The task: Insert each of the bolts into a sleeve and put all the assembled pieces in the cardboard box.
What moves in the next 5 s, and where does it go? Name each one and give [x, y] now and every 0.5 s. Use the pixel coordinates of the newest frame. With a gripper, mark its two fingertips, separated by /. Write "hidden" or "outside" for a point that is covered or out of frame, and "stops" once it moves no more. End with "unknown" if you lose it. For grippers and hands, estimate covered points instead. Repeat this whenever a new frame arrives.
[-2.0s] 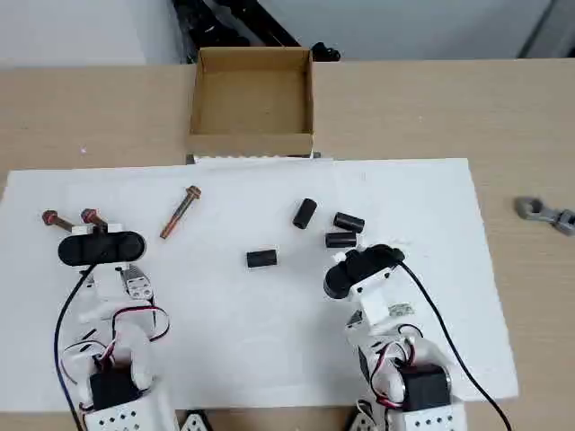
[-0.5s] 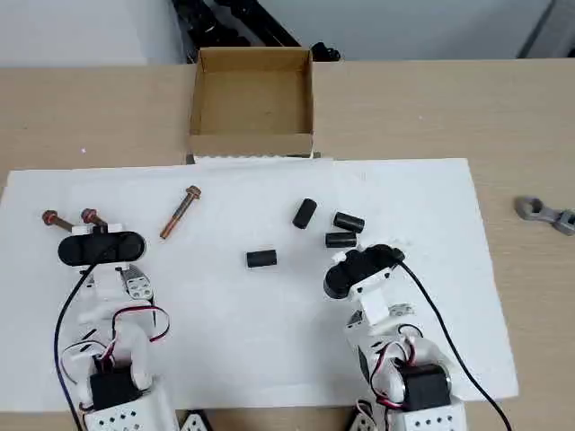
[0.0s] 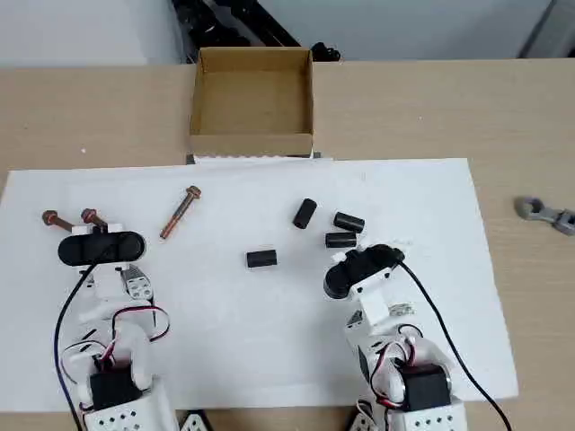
left gripper: [117, 246]/[108, 246] [117, 246]/[108, 246] [117, 246]/[108, 246] [117, 246]/[108, 246] [117, 246]/[108, 246] [117, 246]/[108, 246] [126, 246]/[117, 245] [151, 252]/[142, 250] [153, 241]/[138, 233] [155, 226]/[133, 212] [182, 217]/[159, 198]
right gripper: [351, 264]/[360, 260] [351, 264]/[360, 260] [351, 264]/[360, 260] [351, 264]/[360, 260] [349, 265]/[358, 261] [356, 264]/[365, 261] [371, 244]/[381, 241] [364, 209]/[375, 207] [363, 202]/[373, 200] stops

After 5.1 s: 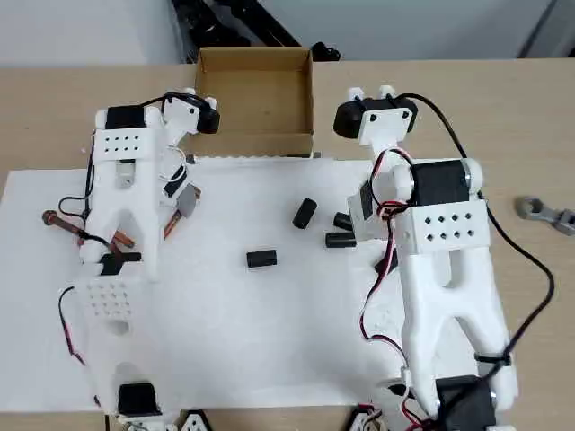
rusty flange bolt: [181, 212] [181, 212] [180, 208] [164, 215] [145, 225] [140, 238] [136, 251] [136, 251] [136, 251] [136, 251] [132, 242]
black cylindrical sleeve: [305, 213] [305, 213] [302, 211] [302, 210] [302, 210] [302, 210] [302, 210] [302, 210] [303, 210] [308, 212] [318, 213]
left gripper: [187, 215]/[164, 195] [191, 215]/[172, 196] [188, 212]/[177, 199] [172, 215]/[161, 206] [154, 219]/[140, 215] [150, 229]/[135, 226] [146, 240]/[130, 237] [146, 240]/[130, 237] [146, 240]/[130, 237] [146, 240]/[130, 237] [142, 230]/[127, 228]
right gripper: [365, 204]/[376, 201] [365, 204]/[376, 201] [365, 204]/[376, 201] [345, 206]/[363, 203] [321, 209]/[348, 206] [300, 209]/[332, 210] [279, 208]/[315, 215] [277, 205]/[314, 213] [277, 202]/[314, 212] [285, 203]/[320, 215] [296, 204]/[329, 214]

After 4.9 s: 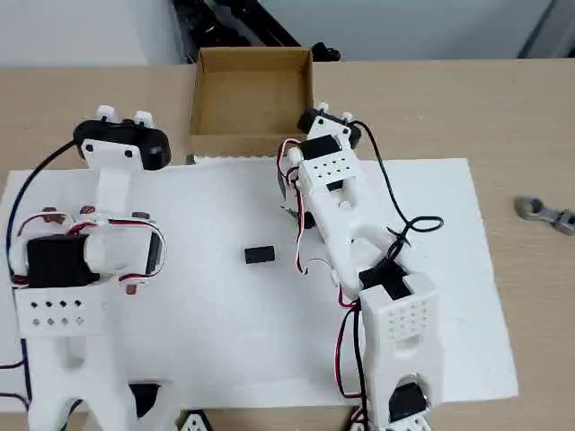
rusty flange bolt: [136, 251] [120, 206] [104, 160] [149, 142] [201, 126] [258, 125] [275, 138] [294, 160] [301, 172] [282, 161] [276, 157]
black cylindrical sleeve: [312, 215] [343, 208] [375, 202] [350, 223] [318, 227] [301, 222] [295, 223] hidden hidden [294, 224] [294, 224]
left gripper: [146, 240]/[130, 237] [130, 190]/[112, 190] [115, 141]/[93, 143] [160, 125]/[138, 124] [214, 109]/[192, 111] [276, 109]/[250, 112] [294, 124]/[268, 126] [313, 147]/[287, 145] [319, 160]/[295, 158] [298, 150]/[274, 148] [292, 146]/[268, 145]
right gripper: [289, 205]/[322, 216] [322, 203]/[356, 206] [355, 201]/[390, 195] [333, 223]/[365, 215] [303, 227]/[331, 218] [286, 223]/[313, 213] [280, 225]/[307, 213] stops

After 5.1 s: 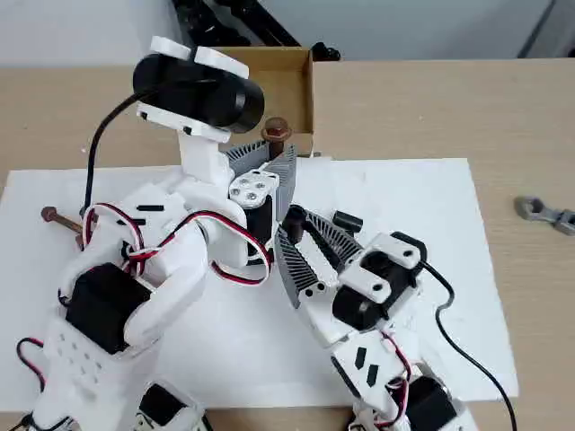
rusty flange bolt: [276, 157] [208, 161] [232, 154] [271, 158] [289, 168] [291, 174] [292, 175] [295, 176] [296, 180] [295, 186] [294, 195]
black cylindrical sleeve: [294, 224] [333, 209] [303, 219] [284, 232] [284, 233] hidden hidden hidden hidden hidden hidden
left gripper: [292, 145]/[268, 145] [222, 145]/[199, 147] [246, 140]/[222, 139] [287, 147]/[262, 144] [305, 157]/[281, 154] [306, 163]/[283, 161] [307, 164]/[284, 162] [309, 165]/[287, 163] [310, 170]/[289, 167] [309, 176]/[288, 172] [308, 186]/[286, 181]
right gripper: [279, 225]/[305, 213] [318, 208]/[346, 202] [287, 218]/[315, 210] [270, 233]/[295, 222] [270, 234]/[295, 223] [274, 231]/[298, 221] [279, 227]/[303, 218] stops

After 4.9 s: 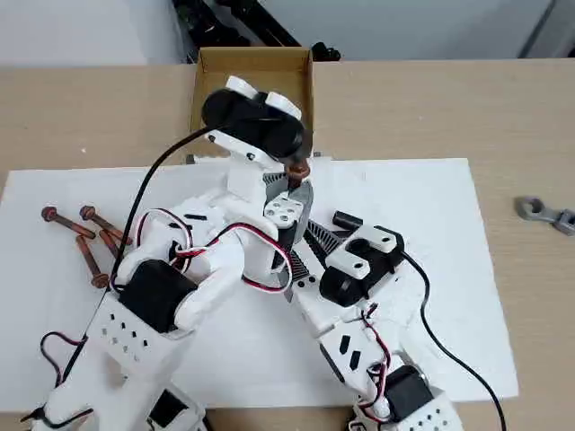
rusty flange bolt: [295, 191] [291, 210] [291, 223] [297, 195] [283, 117] [287, 85] [287, 87] [284, 95] [291, 100] stops
black cylindrical sleeve: hidden hidden hidden [299, 192] [284, 125] hidden hidden hidden hidden [291, 114] [291, 114]
left gripper: [308, 181]/[287, 177] [309, 206]/[282, 198] [313, 224]/[272, 209] [275, 199]/[241, 187] [155, 184]/[135, 182] [122, 182]/[104, 185] [120, 187]/[102, 190] [120, 193]/[102, 196] [89, 208]/[64, 213] [68, 213]/[41, 222] [50, 219]/[25, 230]
right gripper: [279, 227]/[304, 218] [278, 229]/[302, 220] [279, 228]/[303, 219] [283, 196]/[310, 188] [270, 119]/[295, 113] [275, 88]/[298, 85] [276, 93]/[300, 89] [274, 103]/[300, 99] [282, 99]/[309, 97] [311, 126]/[336, 127] [324, 144]/[347, 146]

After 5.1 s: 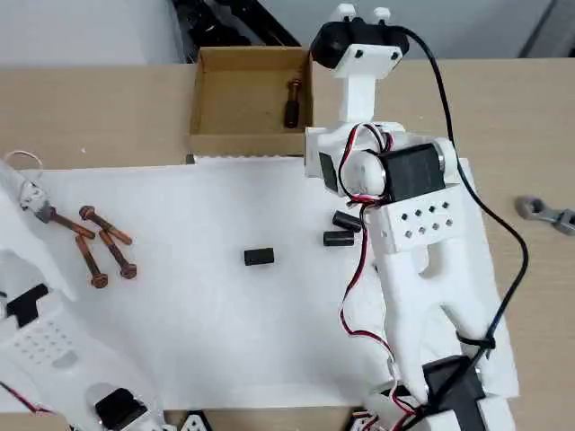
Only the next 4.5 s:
rusty flange bolt: [67, 224] [67, 224] [67, 224] [68, 219] [66, 213] [60, 210] [53, 200] [47, 180] hidden hidden
left gripper: [47, 220]/[22, 232] [60, 219]/[34, 232] [70, 199]/[45, 224] [73, 200]/[52, 221] [67, 196]/[51, 213] [59, 192]/[46, 205] [50, 182]/[39, 192] [30, 151]/[19, 159] [6, 150]/[0, 156] [0, 193]/[0, 199]
right gripper: [325, 146]/[349, 149] [325, 146]/[349, 149] [325, 146]/[349, 149] [325, 146]/[349, 149] [325, 146]/[348, 149] [325, 146]/[348, 149] [321, 154]/[344, 157] [290, 204]/[311, 199] [255, 241]/[274, 227] [243, 234]/[265, 220]

